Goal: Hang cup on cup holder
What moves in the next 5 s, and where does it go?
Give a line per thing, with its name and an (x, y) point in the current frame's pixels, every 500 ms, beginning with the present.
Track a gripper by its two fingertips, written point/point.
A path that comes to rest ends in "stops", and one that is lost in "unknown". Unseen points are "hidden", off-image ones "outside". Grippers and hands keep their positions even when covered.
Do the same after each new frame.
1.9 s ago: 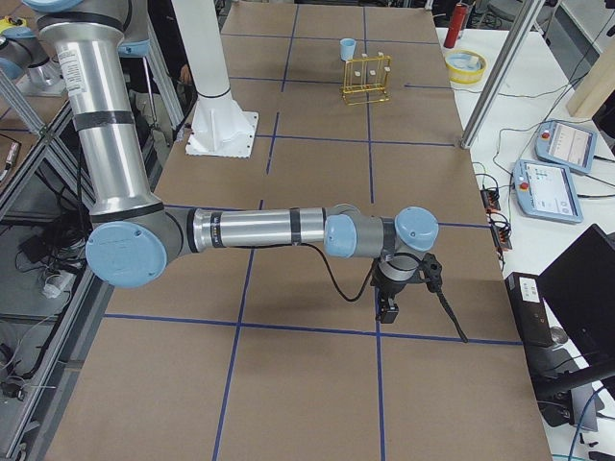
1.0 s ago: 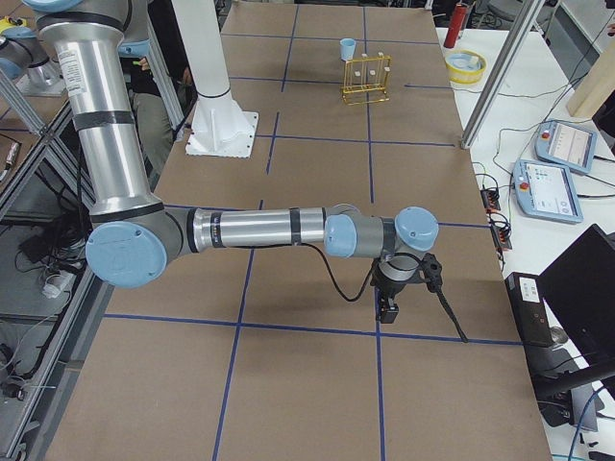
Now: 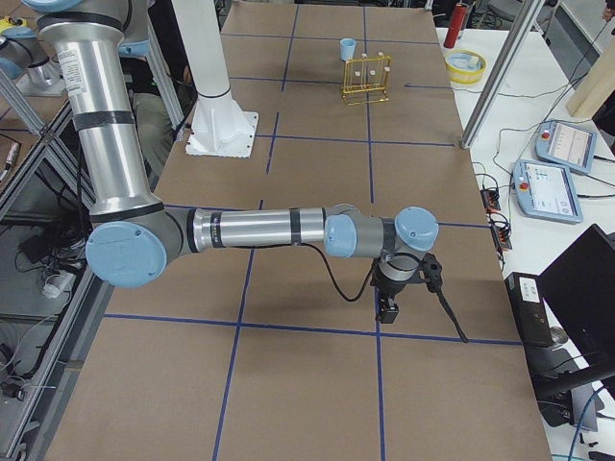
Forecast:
robot's left gripper: outside outside outside outside (364, 5)/(365, 13) (358, 14)/(358, 20) (351, 17)/(353, 24) (347, 25)/(348, 32) (344, 27)/(345, 36) (338, 38)/(339, 47) (337, 45)/(339, 54)

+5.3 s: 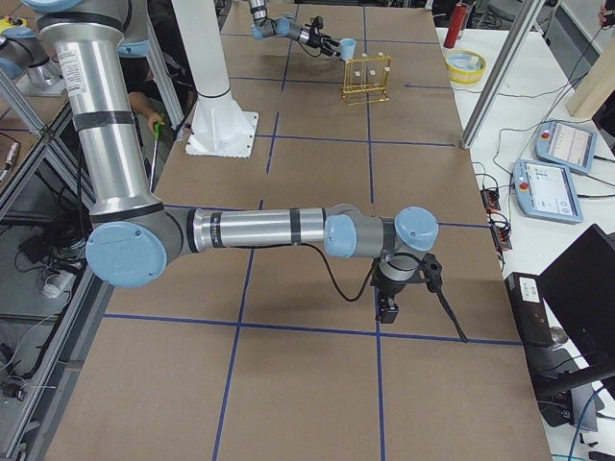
light blue cup: (348, 49) (348, 49) (348, 49) (348, 49) (349, 48) (350, 48) (352, 41) (354, 34) (355, 26) (357, 17) (358, 9)
robot's left gripper: (338, 48)/(339, 57) (338, 49)/(340, 59) (342, 50)/(343, 59) (347, 50)/(349, 60) (348, 52)/(351, 62) (350, 52)/(352, 60) (353, 50)/(355, 57) (357, 41)/(356, 50) (361, 26)/(358, 39) (364, 13)/(359, 28) (367, 1)/(362, 16)

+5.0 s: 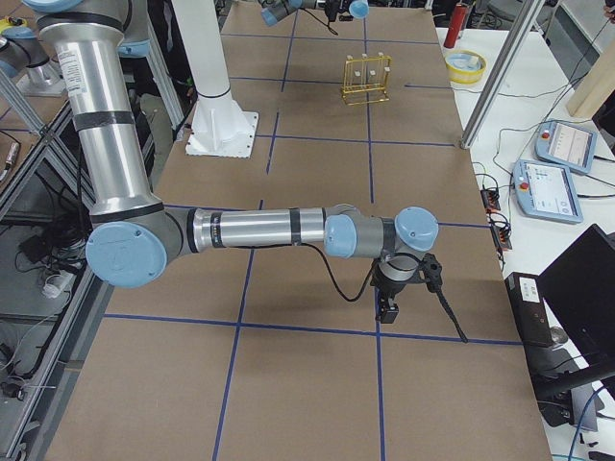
light blue cup: (358, 9) (358, 6) (356, 9) (353, 20) (351, 30) (352, 37) (352, 42) (352, 48) (351, 54) (350, 59) (349, 63)
robot's left gripper: (367, 2)/(362, 16) outside/(363, 4) (363, 6)/(360, 13) (359, 20)/(356, 24) (357, 28)/(355, 32) (358, 36)/(356, 39) (357, 42)/(356, 45) (358, 48)/(356, 50) (357, 53)/(355, 54) stops

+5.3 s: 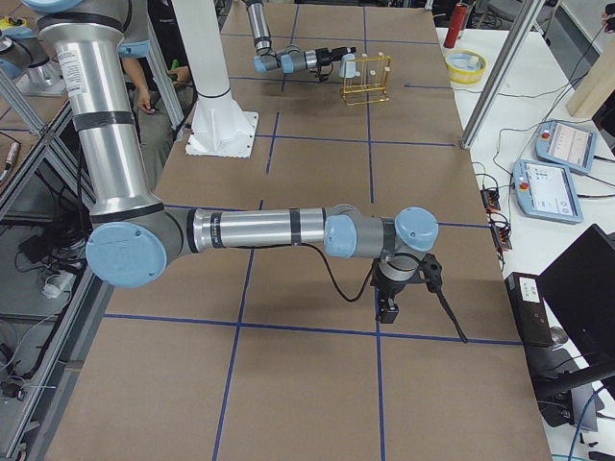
robot's left gripper: (355, 52)/(352, 56) (352, 34)/(350, 41) (349, 13)/(348, 27) (349, 13)/(347, 34) (353, 24)/(346, 45) (359, 29)/(348, 46) (363, 26)/(349, 40) (364, 20)/(351, 31) (365, 9)/(356, 21) outside/(355, 9) outside

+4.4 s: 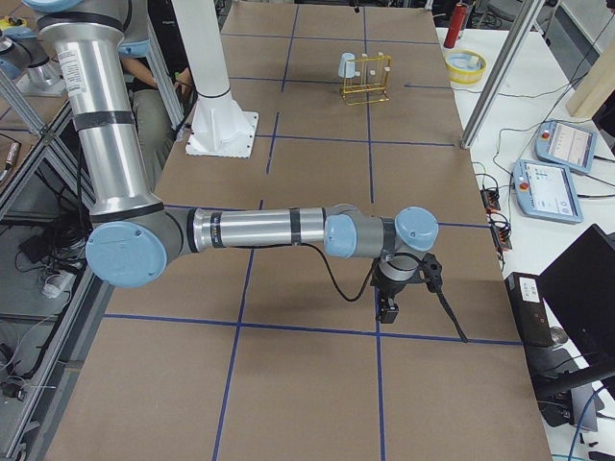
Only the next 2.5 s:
robot's left gripper: (361, 1)/(355, 10) outside outside outside outside outside

